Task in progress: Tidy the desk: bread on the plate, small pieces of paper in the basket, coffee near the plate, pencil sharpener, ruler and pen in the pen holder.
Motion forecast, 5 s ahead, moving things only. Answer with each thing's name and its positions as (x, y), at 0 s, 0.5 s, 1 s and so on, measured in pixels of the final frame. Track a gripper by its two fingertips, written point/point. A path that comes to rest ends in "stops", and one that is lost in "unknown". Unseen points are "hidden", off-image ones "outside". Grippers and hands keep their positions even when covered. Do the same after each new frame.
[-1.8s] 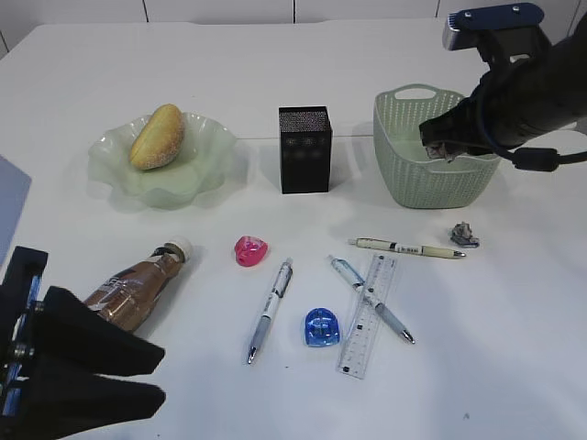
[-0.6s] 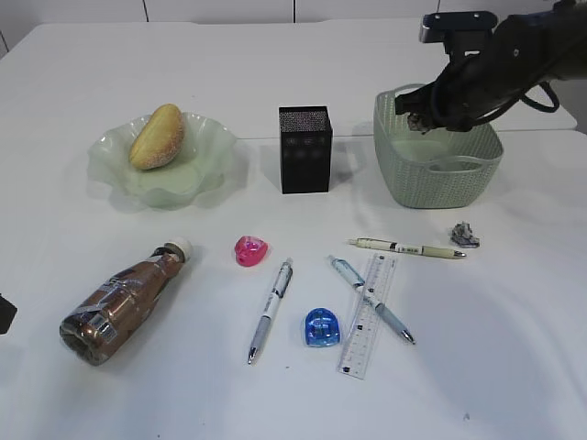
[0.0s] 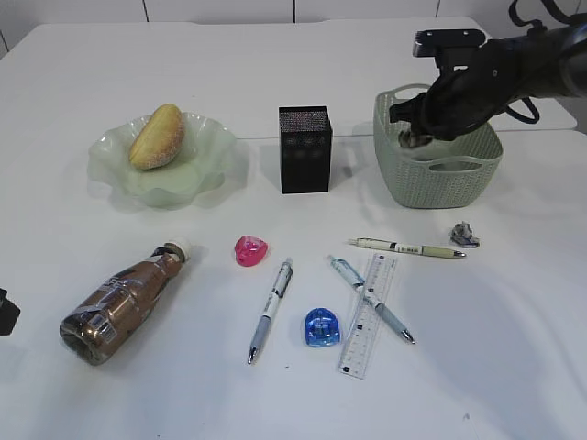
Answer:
crumpled whitish paper scrap: (414, 139) (412, 148) stops
robot's right gripper: (415, 127)/(428, 125) (417, 115)/(447, 113) (454, 98)/(490, 95) (462, 149)/(497, 147) (474, 189)/(510, 186) (466, 209)/(500, 206) (455, 222)/(488, 219) (450, 227)/(482, 224) (455, 225)/(486, 224) (452, 233)/(482, 231) (452, 233)/(475, 232)

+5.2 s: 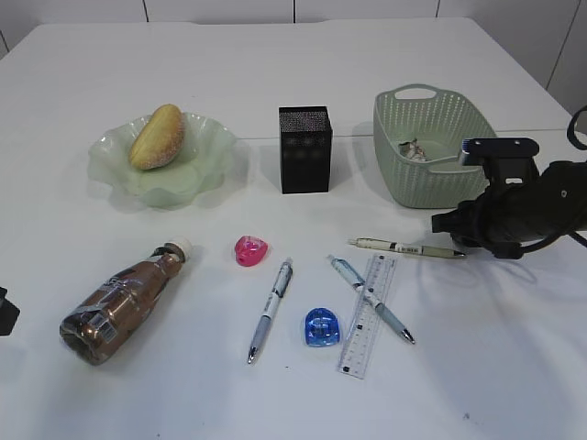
crumpled grey paper scrap: hidden (464, 233) (474, 184) (484, 136) (474, 90) (449, 106) (438, 151) (442, 167) hidden hidden hidden
robot's right gripper: (455, 233)/(473, 232) (463, 232)/(464, 232) (474, 200)/(475, 200) (490, 141)/(491, 141) (473, 73)/(474, 73) (446, 89)/(447, 89) (427, 110)/(450, 109) (438, 104)/(463, 102) (461, 94)/(488, 94) (478, 151)/(507, 151) (499, 186)/(528, 185)

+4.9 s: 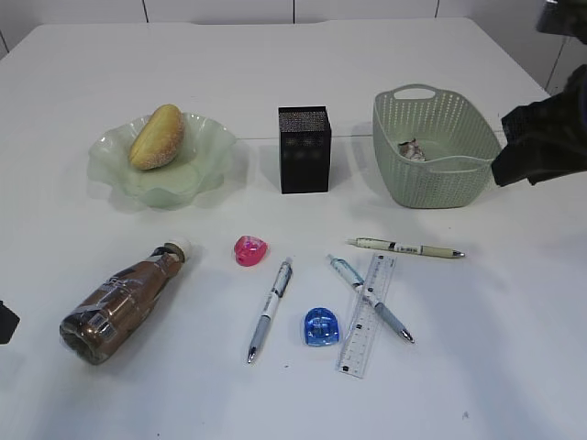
brown coffee bottle: (125, 302) (125, 302) (125, 302) (125, 302) (125, 302) (125, 302) (125, 302) (120, 303) (118, 293) (117, 246) (112, 215)
robot's left gripper: outside/(7, 333) outside/(15, 297) (30, 220)/(58, 228) (99, 233)/(125, 245) (116, 255)/(148, 269) (131, 266)/(162, 280) (139, 280)/(169, 294) (142, 286)/(160, 294) (142, 276)/(160, 284) (143, 226)/(162, 233) (136, 186)/(156, 193)
robot's right gripper: (496, 172)/(525, 171) (507, 220)/(538, 219) (515, 248)/(546, 246) (529, 246)/(561, 243) (542, 240)/(574, 237) stops

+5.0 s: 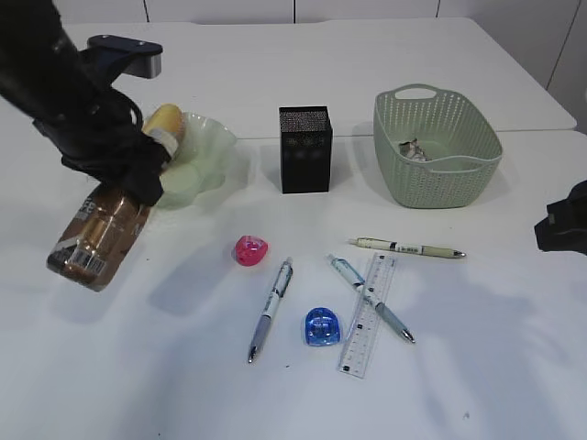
brown coffee bottle: (112, 213) (93, 210) (82, 196) (82, 185) (87, 193) (91, 202) (93, 202) (99, 207) (102, 210) (103, 211) (99, 214)
robot's left gripper: (133, 189)/(154, 196) (110, 177)/(132, 184) (77, 170)/(101, 174) (81, 160)/(105, 163) (80, 163)/(104, 165) (82, 176)/(105, 177) (83, 176)/(107, 177) (92, 182)/(115, 184) (96, 186)/(119, 188) (97, 186)/(119, 188) (92, 193)/(114, 195)

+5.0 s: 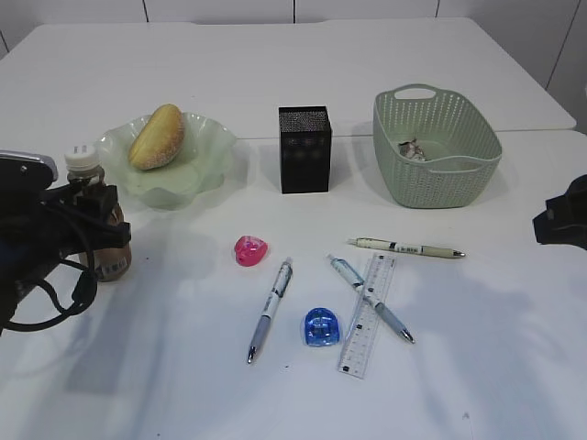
robot's left gripper: (92, 192)/(114, 194) (90, 187)/(113, 189) (88, 187)/(115, 189) (77, 178)/(122, 182) (69, 152)/(118, 156) (60, 95)/(111, 97) (61, 115)/(113, 119) (34, 230)/(84, 239) (21, 263)/(70, 272) stops
robot's right gripper: (540, 231)/(571, 228) (540, 231)/(571, 228) (539, 231)/(571, 228) (539, 231)/(571, 228) (539, 231)/(571, 228) (539, 231)/(571, 228) (539, 232)/(571, 228) (535, 242)/(565, 236) (403, 310)/(427, 295) (351, 285)/(379, 278) (316, 315)/(346, 309)

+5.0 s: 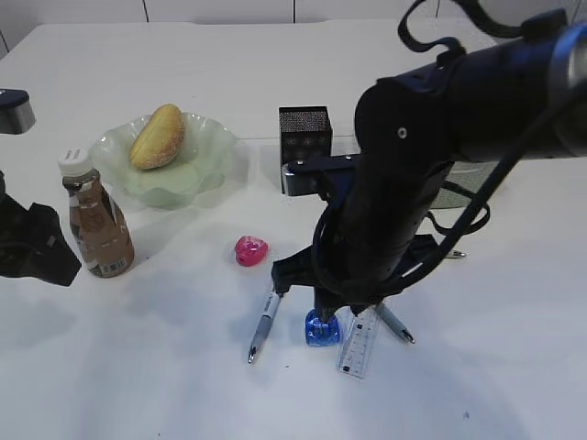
blue pencil sharpener: (322, 327) (322, 327) (322, 327) (322, 327) (321, 327) (319, 325) (308, 255) (300, 194) hidden hidden hidden
robot's left gripper: (20, 266)/(69, 275) (18, 269)/(67, 278) (16, 273)/(65, 282) (16, 274)/(64, 283) (14, 276)/(63, 286) (14, 277)/(63, 286) (13, 278)/(62, 288) (13, 279)/(62, 288) (12, 279)/(61, 288) (14, 276)/(63, 286) (16, 272)/(65, 282)
robot's right gripper: (320, 315)/(350, 308) (301, 343)/(346, 338) (298, 349)/(344, 347) (295, 344)/(339, 342) (297, 340)/(336, 338) (300, 339)/(331, 337) (284, 276)/(315, 274) (283, 161)/(313, 155) (294, 106)/(323, 99) (301, 88)/(329, 84) (299, 97)/(325, 93)

